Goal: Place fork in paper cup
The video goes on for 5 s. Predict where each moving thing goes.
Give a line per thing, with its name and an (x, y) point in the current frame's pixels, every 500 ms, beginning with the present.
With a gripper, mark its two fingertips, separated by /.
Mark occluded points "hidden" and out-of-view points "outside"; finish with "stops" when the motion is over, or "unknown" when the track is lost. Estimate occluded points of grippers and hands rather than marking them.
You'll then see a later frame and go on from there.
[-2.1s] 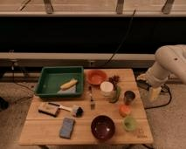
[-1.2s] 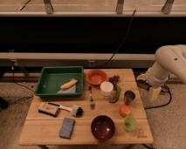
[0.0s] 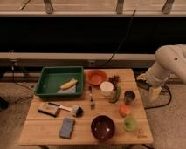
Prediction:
white paper cup: (107, 90) (107, 90) (107, 90) (107, 90) (107, 90) (107, 90) (107, 90) (107, 90) (109, 90) (111, 91) (111, 91)
robot's right gripper: (149, 102)/(135, 84) (145, 97)/(131, 79) (130, 84)/(116, 69) (115, 81)/(101, 67) (105, 79)/(91, 67) (99, 82)/(85, 70) (95, 85)/(82, 74) (97, 87)/(83, 77) (99, 91)/(86, 80) (98, 95)/(84, 85) (98, 97)/(83, 88)

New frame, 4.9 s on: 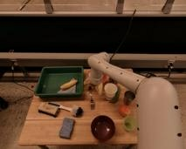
robot's right gripper: (98, 97)/(83, 88) (98, 97)/(84, 88) (98, 97)/(84, 87) (97, 96)/(83, 87) (95, 96)/(81, 88) (95, 96)/(80, 90) (96, 98)/(81, 91) (94, 97)/(84, 93) (90, 94)/(89, 94) (90, 93)/(89, 93) (91, 92)/(90, 92)

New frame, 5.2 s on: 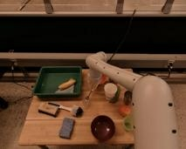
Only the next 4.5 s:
metal fork: (91, 94) (90, 93) (92, 92) (94, 92) (102, 90) (107, 89) (110, 89) stops
robot's right gripper: (91, 91)/(90, 91) (92, 89)/(91, 89) (93, 88)/(92, 88) (96, 88)/(95, 87) (106, 87)/(105, 86) (110, 87)/(109, 86) (113, 88)/(109, 86) (118, 90)/(105, 82) stops

